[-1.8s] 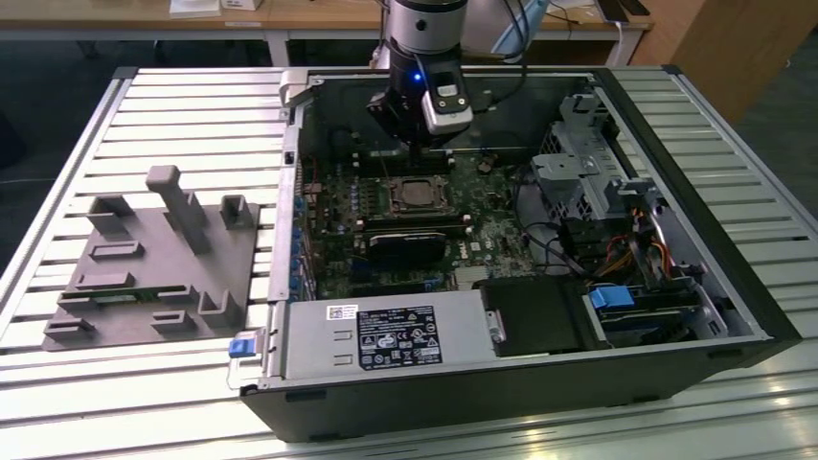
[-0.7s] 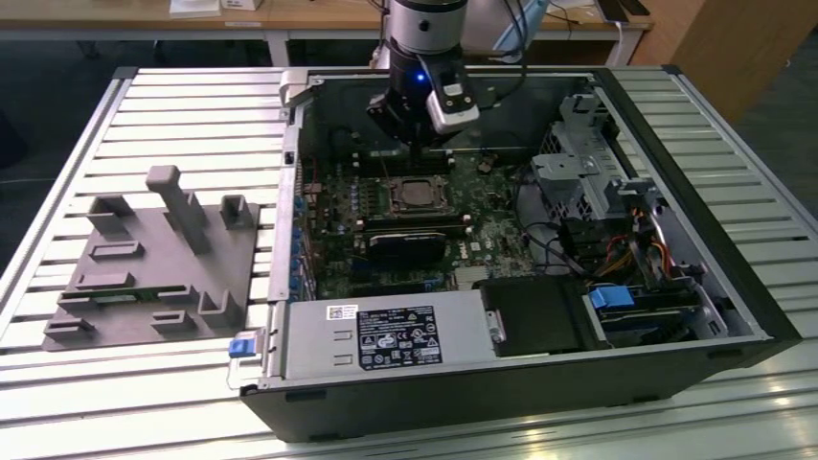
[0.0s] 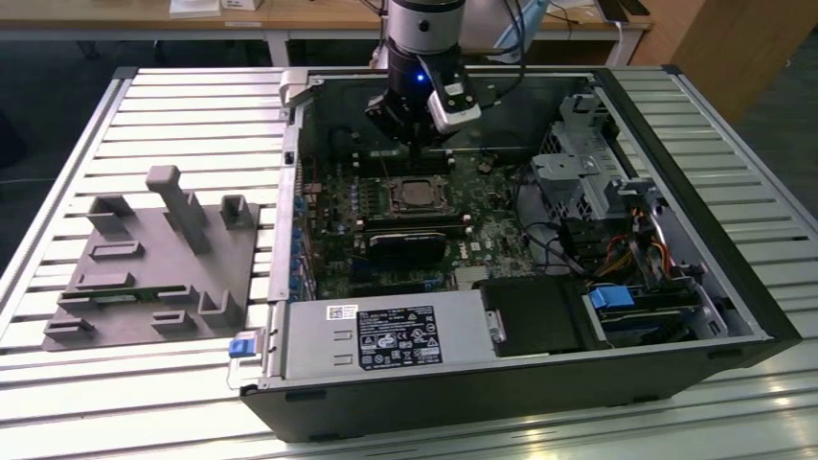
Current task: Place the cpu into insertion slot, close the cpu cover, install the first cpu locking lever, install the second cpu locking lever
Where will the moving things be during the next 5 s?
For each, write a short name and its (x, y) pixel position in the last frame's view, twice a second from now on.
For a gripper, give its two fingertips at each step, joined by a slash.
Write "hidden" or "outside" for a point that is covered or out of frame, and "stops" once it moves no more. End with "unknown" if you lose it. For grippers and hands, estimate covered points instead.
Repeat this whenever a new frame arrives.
gripper: (413, 171)/(413, 171) (409, 168)/(409, 167) (405, 165)/(404, 165) (400, 165)/(400, 165) (393, 166)/(392, 166) (383, 166)/(383, 166) (378, 167)/(378, 166) (373, 167)/(372, 167) stops

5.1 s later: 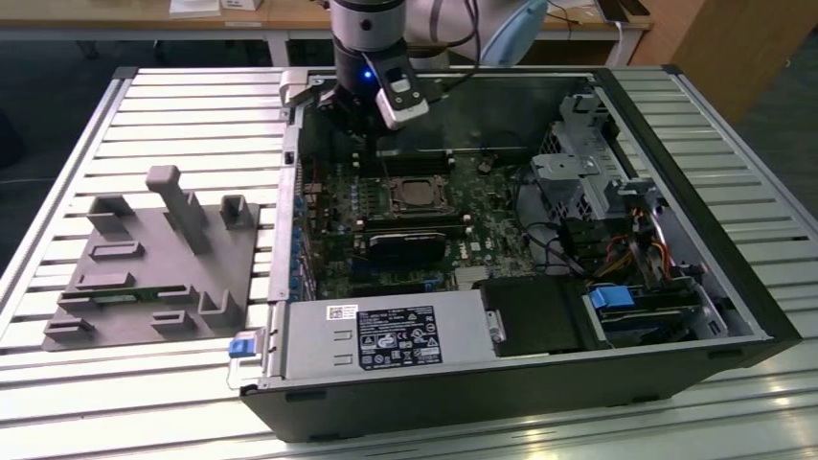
first metal cpu locking lever: (385, 170) (387, 169) (389, 168) (393, 168) (398, 168) (404, 168) stops
gripper: (373, 161)/(372, 161) (378, 161)/(378, 161) (384, 161)/(384, 161) (390, 161)/(390, 161) (390, 162)/(390, 162) (390, 161)/(390, 161) (392, 162)/(391, 162) (398, 163)/(397, 163) (403, 164)/(403, 164) stops

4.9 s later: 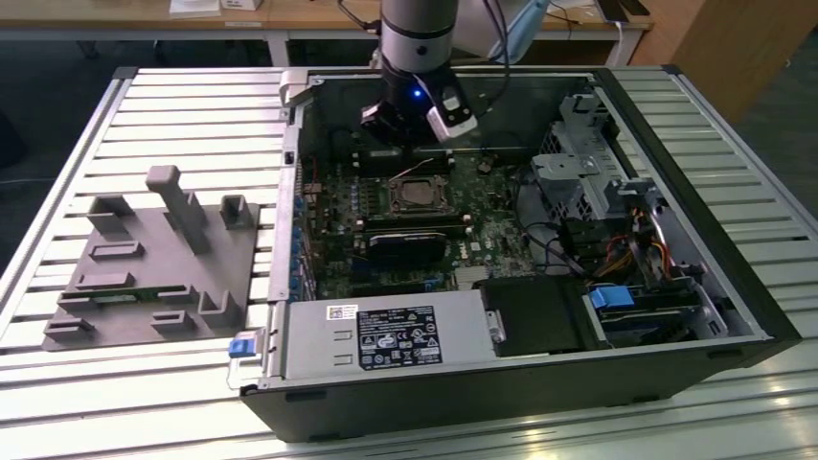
gripper: (406, 169)/(406, 169) (408, 169)/(408, 169) (410, 169)/(410, 169) (412, 169)/(411, 169) (413, 169)/(413, 169) (416, 169)/(416, 169) (418, 170)/(418, 170) stops

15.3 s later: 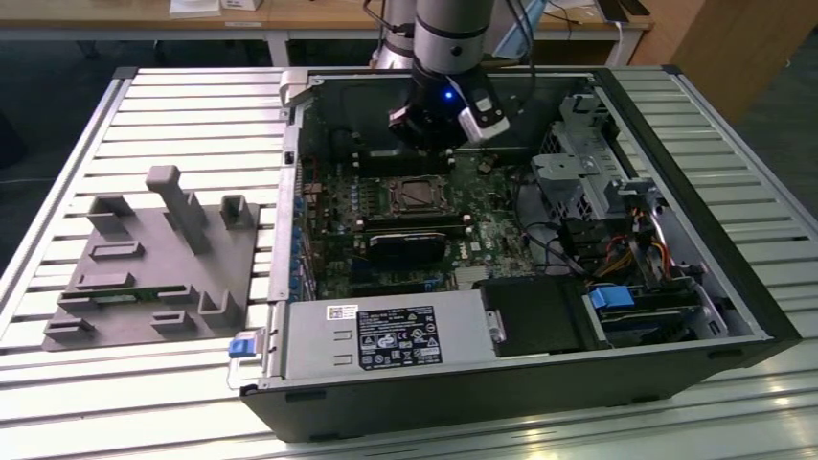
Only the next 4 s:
gripper: (429, 172)/(429, 172) (430, 175)/(430, 175) (432, 182)/(431, 182) (433, 187)/(432, 187) (433, 189)/(433, 189) (434, 194)/(433, 194) (435, 198)/(434, 198) (434, 202)/(434, 202) (428, 205)/(428, 205)

